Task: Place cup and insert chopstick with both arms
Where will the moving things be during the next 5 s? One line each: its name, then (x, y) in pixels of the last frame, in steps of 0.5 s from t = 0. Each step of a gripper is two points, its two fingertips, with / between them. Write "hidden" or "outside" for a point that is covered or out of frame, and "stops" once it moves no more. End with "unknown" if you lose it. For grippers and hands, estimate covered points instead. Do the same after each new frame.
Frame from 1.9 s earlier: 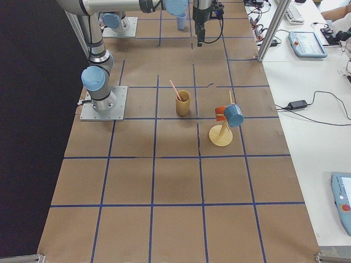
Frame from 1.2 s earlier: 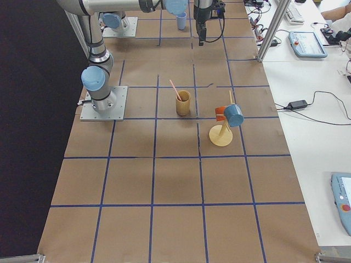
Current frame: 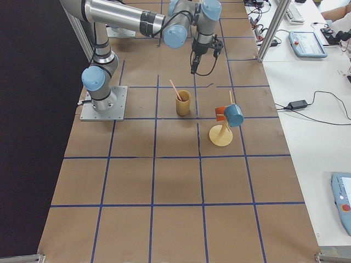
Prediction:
pink chopstick: (178, 95) (178, 95) (178, 95) (178, 95) (179, 95) (180, 95) (182, 94) (186, 83) (190, 72) (191, 65) (192, 58)
right gripper: (193, 74)/(193, 72) (186, 84)/(185, 82) (180, 90)/(179, 88) (176, 92)/(176, 90) (175, 90)/(174, 88) (173, 87)/(173, 85) (173, 83)/(173, 81) (176, 71)/(176, 70) (178, 59)/(179, 58) (180, 52)/(180, 50) (181, 45)/(182, 43)

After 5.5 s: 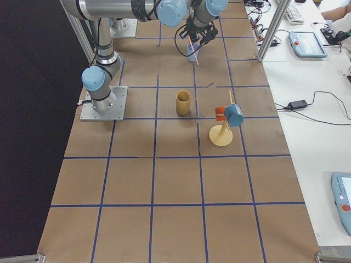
pink chopstick: (194, 50) (192, 41) (193, 33) (195, 27) (193, 25) hidden hidden hidden hidden hidden hidden
right gripper: (182, 38)/(183, 36) (183, 28)/(184, 27) (186, 21)/(187, 20) (189, 15)/(190, 13) (190, 13)/(191, 12) (192, 19)/(192, 18) (193, 26)/(194, 24) (193, 30)/(194, 29) (193, 35)/(193, 34) stops

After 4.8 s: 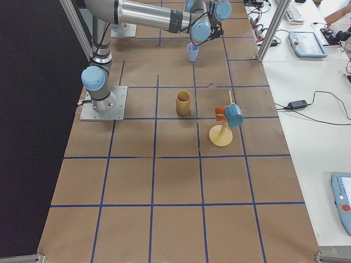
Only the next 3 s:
right gripper: (193, 32)/(194, 30) (191, 37)/(192, 35) (190, 41)/(190, 39) (188, 46)/(188, 43) stops

